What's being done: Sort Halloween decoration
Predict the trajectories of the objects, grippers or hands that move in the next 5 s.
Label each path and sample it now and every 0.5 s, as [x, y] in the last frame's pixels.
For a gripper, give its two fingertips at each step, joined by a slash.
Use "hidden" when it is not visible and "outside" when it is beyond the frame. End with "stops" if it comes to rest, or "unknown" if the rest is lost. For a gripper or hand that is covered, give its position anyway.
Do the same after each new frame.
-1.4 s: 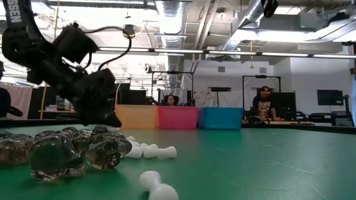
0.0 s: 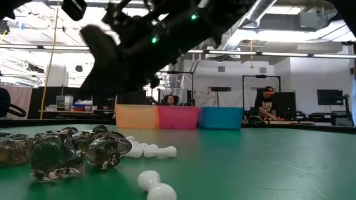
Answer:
robot's right gripper: [81, 89]/[96, 92] [83, 130]/[100, 130] [95, 136]/[97, 136] [100, 90]/[100, 90] [179, 71]/[179, 71] [214, 98]/[218, 98] [138, 67]/[145, 72] [70, 110]/[83, 111] [75, 133]/[88, 133] [85, 136]/[86, 136] [108, 96]/[109, 96]

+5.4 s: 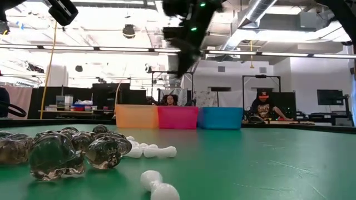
white toy bone: [160, 152] [160, 152] [160, 152] [160, 152] [159, 151] [158, 151] [156, 151] [162, 134] [174, 105] [193, 86] [209, 81]
robot's right gripper: [175, 78]/[175, 78] [212, 92]/[213, 92] [214, 91]/[216, 92] [214, 11]/[215, 21] [183, 56]/[183, 68] [151, 132]/[153, 133] [155, 159]/[156, 155] [161, 164]/[161, 163] [166, 113]/[166, 113] [198, 81]/[199, 81] [213, 89]/[215, 88]

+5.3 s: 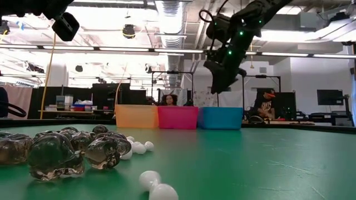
white toy bone: [127, 140] [127, 140] [127, 140] [126, 137] [126, 132] [155, 99] [189, 79] [210, 86] hidden hidden hidden
robot's left gripper: outside outside [80, 3]/[79, 1] [80, 3]/[79, 1] [80, 3]/[79, 1] [80, 3]/[79, 1] [80, 3]/[78, 1] [80, 3]/[78, 1] [79, 3]/outside [80, 4]/[78, 2] [79, 7]/[78, 4]
robot's right gripper: [211, 92]/[217, 93] [162, 90]/[166, 93] [122, 111]/[131, 114] [122, 143]/[132, 142] [137, 148]/[137, 148] [145, 110]/[145, 110] [200, 72]/[200, 72] [213, 96]/[216, 96] [192, 92]/[199, 95] [111, 105]/[123, 109] [76, 100]/[92, 105]

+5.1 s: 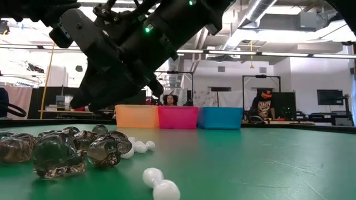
white toy bone: [146, 147] [146, 147] [146, 147] [146, 147] [146, 147] [146, 147] [146, 147] [146, 147] [146, 147] [172, 148] [179, 148]
white toy bone: hidden hidden hidden [105, 112] [186, 81] [219, 91] hidden hidden hidden hidden hidden
robot's left gripper: [79, 7]/[78, 5] [78, 10]/[77, 7] [79, 10]/[77, 7] [79, 10]/[77, 7] [77, 8]/[75, 5] [78, 9]/[77, 6] [78, 8]/[77, 5] [78, 8]/[76, 6] [80, 14]/[78, 11] [79, 18]/[77, 15] [79, 18]/[78, 16]
robot's right gripper: [75, 102]/[91, 107] [68, 136]/[87, 137] [91, 144]/[92, 144] [112, 116]/[112, 116] [185, 81]/[186, 81] [219, 99]/[221, 99] [198, 85]/[203, 88] [167, 95]/[168, 98] [147, 108]/[144, 108] [156, 149]/[150, 143] [177, 167]/[172, 161]

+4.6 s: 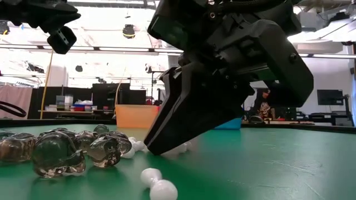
white toy bone: [179, 148] [179, 148] [181, 147] [299, 151] hidden hidden hidden hidden hidden [338, 142] [286, 136]
robot's right gripper: [159, 153]/[152, 147] [176, 166]/[171, 161] [157, 128]/[155, 128] [192, 154]/[184, 150] [292, 98]/[286, 104] outside outside outside outside outside [264, 120]/[265, 120]

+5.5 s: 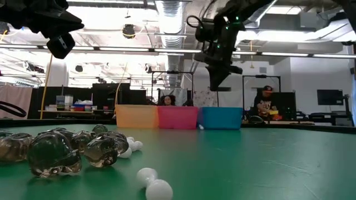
white toy bone: [201, 127] [192, 129] [192, 129] [191, 129] [191, 129] [191, 116] [192, 102] [192, 89] hidden hidden hidden
robot's left gripper: [82, 27]/[81, 25] [81, 28]/[80, 26] [78, 26]/[77, 23] [81, 28]/[80, 26] [82, 29]/[81, 27] [82, 34]/[81, 32] stops
robot's right gripper: [211, 90]/[212, 90] [198, 90]/[199, 91] [185, 112]/[189, 113] [185, 114]/[190, 113] [187, 120]/[192, 118] [189, 146]/[195, 144] [186, 145]/[186, 145] [190, 88]/[190, 88] [209, 91]/[213, 92] [187, 82]/[191, 88] [127, 103]/[137, 107]

